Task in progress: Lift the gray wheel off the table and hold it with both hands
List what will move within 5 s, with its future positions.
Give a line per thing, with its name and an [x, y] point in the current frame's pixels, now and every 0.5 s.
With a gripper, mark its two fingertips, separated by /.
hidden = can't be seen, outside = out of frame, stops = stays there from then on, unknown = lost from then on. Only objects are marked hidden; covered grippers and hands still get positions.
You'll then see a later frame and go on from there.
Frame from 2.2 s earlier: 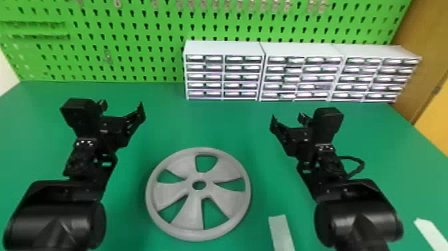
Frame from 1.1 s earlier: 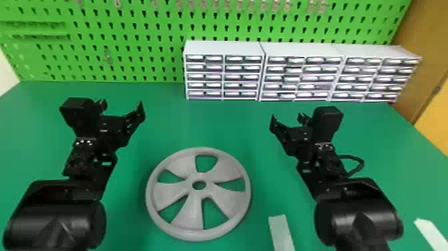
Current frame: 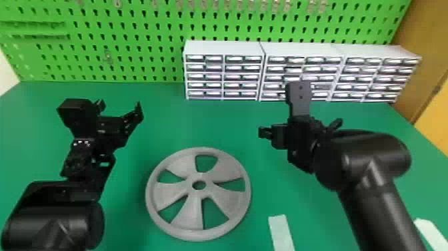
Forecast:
robot's right gripper: [264, 127]/[288, 125] [249, 135]/[273, 134] [236, 152]/[259, 150] [232, 164]/[255, 162] [230, 170]/[254, 168] [233, 175]/[256, 172] [234, 176]/[257, 174] [234, 178]/[255, 176] [236, 179]/[257, 177] [241, 181]/[251, 180] [245, 181]/[248, 181]

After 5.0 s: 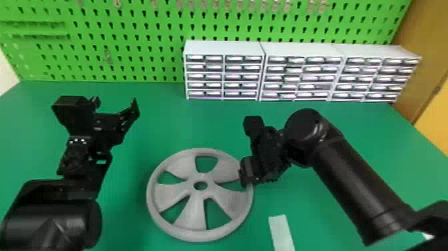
gray wheel: [200, 193] [198, 189] [192, 177] [186, 158] [185, 142] [185, 125] [187, 111] [190, 103] [194, 97] [200, 90] [197, 88]
robot's left gripper: [103, 96]/[136, 98] [103, 96]/[136, 98] [101, 96]/[134, 97] [100, 95]/[133, 96] [99, 95]/[132, 96] [101, 95]/[135, 96] [111, 95]/[144, 96] [116, 94]/[149, 94] [125, 108]/[160, 104] [118, 130]/[152, 125] [121, 137]/[152, 132]
robot's right gripper: [245, 181]/[248, 181] [244, 179]/[247, 178] [235, 168]/[239, 168] [230, 148]/[233, 148] [231, 129]/[234, 129] [231, 114]/[234, 114] [235, 102]/[238, 102] [239, 96]/[243, 95] [244, 88]/[248, 88] [251, 83]/[255, 82] [249, 82]/[253, 81]

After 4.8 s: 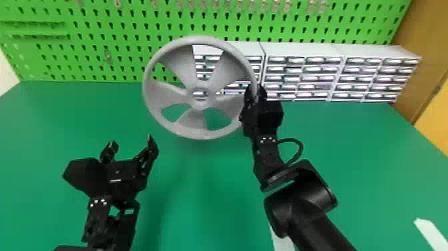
gray wheel: [199, 88] [193, 88] [185, 88] [181, 90] [179, 91] stops
robot's left gripper: [119, 139]/[151, 134] [122, 136]/[152, 131] [126, 129]/[155, 124] [127, 126]/[153, 118] [125, 125]/[149, 116] [131, 121]/[145, 115] [136, 118]/[143, 116] [137, 116]/[143, 114] [135, 116]/[141, 114] stops
robot's right gripper: [251, 81]/[255, 81] [245, 82]/[249, 81] [239, 81]/[243, 81] [235, 82]/[239, 82] stops

